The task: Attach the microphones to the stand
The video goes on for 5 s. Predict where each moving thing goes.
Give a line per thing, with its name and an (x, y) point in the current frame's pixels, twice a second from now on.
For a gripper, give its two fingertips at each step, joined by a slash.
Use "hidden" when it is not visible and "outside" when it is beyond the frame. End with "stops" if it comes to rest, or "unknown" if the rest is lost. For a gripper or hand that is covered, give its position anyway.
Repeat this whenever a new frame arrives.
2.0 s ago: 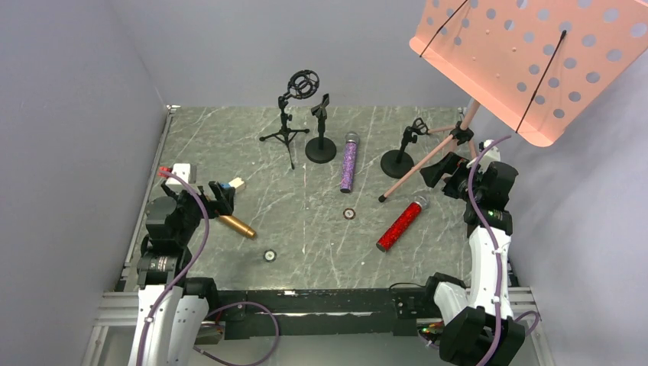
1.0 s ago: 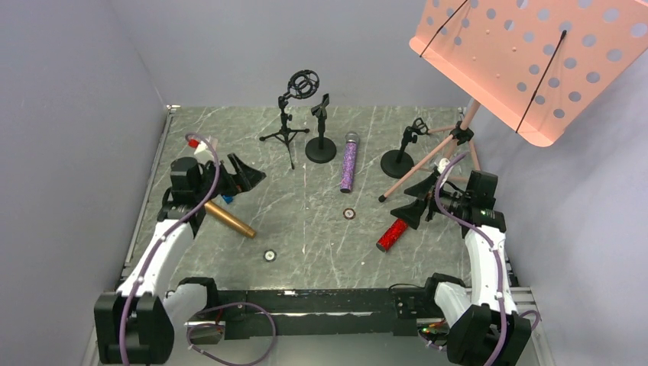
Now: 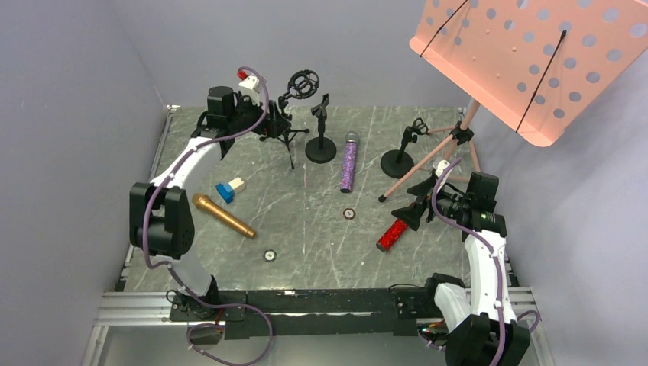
black tripod microphone stand with ring mount: (291, 113) (291, 113) (291, 113) (291, 113) (291, 113) (292, 121) (318, 176) (323, 208) (316, 208) stops
robot's left gripper: (270, 116)/(290, 124) (271, 117)/(285, 129) (279, 103)/(289, 114) (284, 105)/(290, 112) (289, 108)/(289, 108) (286, 118)/(286, 119) (313, 177)/(313, 177) (316, 207)/(316, 207) (304, 196)/(314, 214) (277, 193)/(297, 215) (237, 186)/(264, 194)
robot's right gripper: (392, 211)/(407, 190) (391, 212)/(405, 191) (390, 212)/(404, 191) (390, 212)/(404, 191) (390, 212)/(404, 191) (390, 212)/(404, 191) (390, 211)/(404, 190) (390, 211)/(404, 190) (390, 210)/(404, 190) (390, 209)/(405, 189) (368, 205)/(379, 186)

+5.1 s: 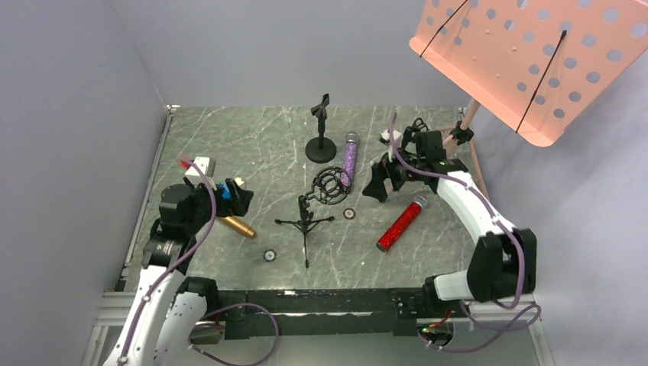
purple glitter microphone: (349, 162) (349, 162) (350, 162) (355, 160) (364, 137) (366, 135) (348, 134) (344, 145) (343, 147) (307, 155) (292, 153)
robot's left gripper: (226, 189)/(253, 192) (221, 193)/(249, 198) (220, 192)/(248, 197) (220, 191)/(248, 198) (233, 190)/(258, 202) (255, 171)/(266, 188) (323, 154)/(326, 172) (341, 132)/(349, 143) (346, 132)/(350, 138) (317, 139)/(323, 150) (294, 138)/(304, 151)
robot's right gripper: (362, 192)/(376, 177) (339, 168)/(363, 166) (339, 172)/(359, 171) (349, 173)/(360, 171) (361, 143)/(372, 140) (369, 145)/(378, 138) (358, 149)/(360, 139) (356, 162)/(356, 152) (356, 165)/(355, 154) (375, 176)/(382, 146) (376, 206)/(383, 181)

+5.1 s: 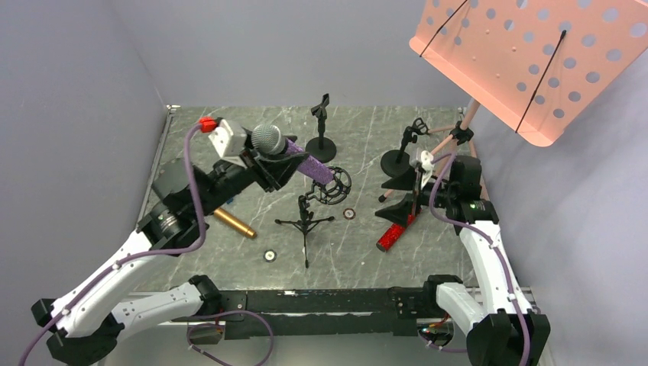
purple glitter microphone: (291, 153) (301, 156) (305, 157) (305, 160) (301, 157) (304, 160) (302, 159) (305, 159) (311, 162) (316, 168) (319, 171)
robot's left gripper: (297, 138)/(307, 151) (312, 143)/(322, 155) (313, 142)/(323, 155) (310, 147)/(320, 159) (306, 143)/(316, 154) (311, 147)/(320, 158) (310, 147)/(318, 158) (313, 149)/(322, 159) (321, 153)/(329, 164) (325, 161)/(332, 171) (327, 164)/(334, 174)

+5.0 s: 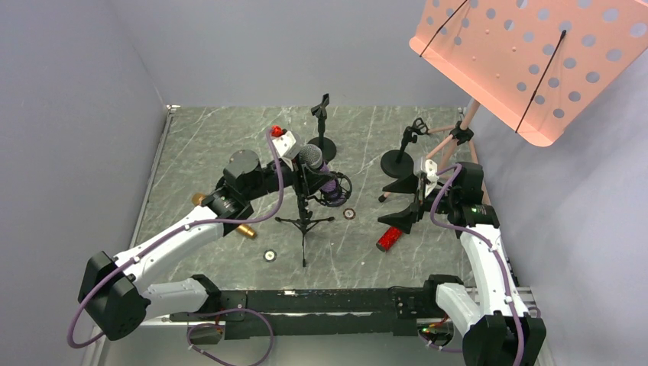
black tripod microphone stand with ring mount: (315, 209) (313, 211) (312, 212) (311, 211) (310, 211) (309, 212) (309, 215) (309, 218) stops
purple glitter microphone: (319, 171) (322, 172) (324, 173) (323, 175) (324, 179) (325, 180) (323, 181) (321, 188) stops
robot's left gripper: (327, 164)/(334, 174) (329, 165)/(336, 176) (330, 167)/(336, 177) (329, 167)/(335, 177) (331, 171)/(337, 181) (329, 173)/(336, 183) (320, 168)/(333, 184) (314, 166)/(328, 184) (295, 163)/(313, 186) (268, 184)/(291, 207) (272, 207)/(292, 227)
robot's right gripper: (378, 217)/(383, 189) (361, 222)/(360, 194) (345, 214)/(342, 186) (340, 202)/(340, 180) (341, 200)/(340, 180) (342, 204)/(342, 176) (355, 209)/(357, 180) (361, 214)/(362, 185) stops

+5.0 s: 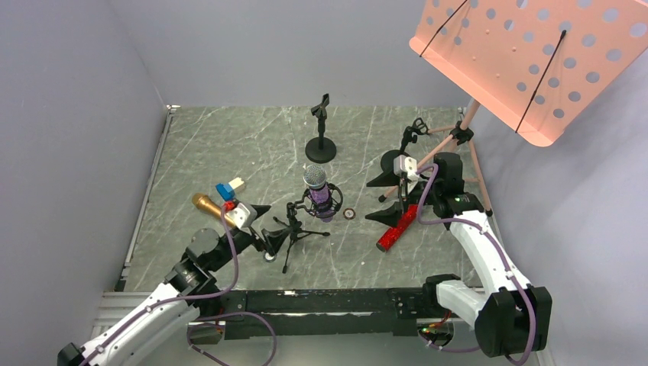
black tripod microphone stand with ring mount: (308, 220) (308, 220) (308, 220) (308, 220) (309, 220) (300, 202) (282, 175) (245, 136) (219, 114) (214, 113) (213, 118)
purple glitter microphone: (320, 192) (320, 192) (320, 192) (322, 192) (324, 191) (314, 168) (292, 136) (251, 97) (219, 76) (214, 75) (213, 82)
robot's left gripper: (271, 207)/(292, 227) (280, 200)/(299, 223) (289, 204)/(301, 221) (295, 209)/(300, 216) (300, 210)/(300, 211) (294, 194)/(294, 195) (271, 164)/(272, 164) (237, 127)/(237, 128) (211, 105)/(212, 105) (206, 106)/(207, 106) (205, 113)/(209, 113)

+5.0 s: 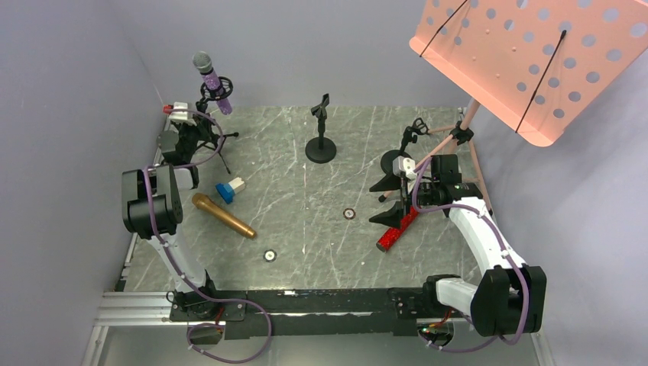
black round-base microphone stand with clip: (321, 133) (321, 133) (321, 133) (321, 133) (321, 133) (321, 133) (321, 133) (321, 133) (321, 133) (322, 142) (320, 164)
robot's left gripper: (206, 112)/(209, 113) (198, 111)/(215, 114) (190, 122)/(218, 126) (178, 133)/(207, 130) (220, 161)/(241, 160) (277, 171)/(299, 177) (302, 129)/(322, 137) (312, 124)/(331, 130) (319, 117)/(331, 120) (325, 117)/(329, 119) (326, 164)/(328, 168)

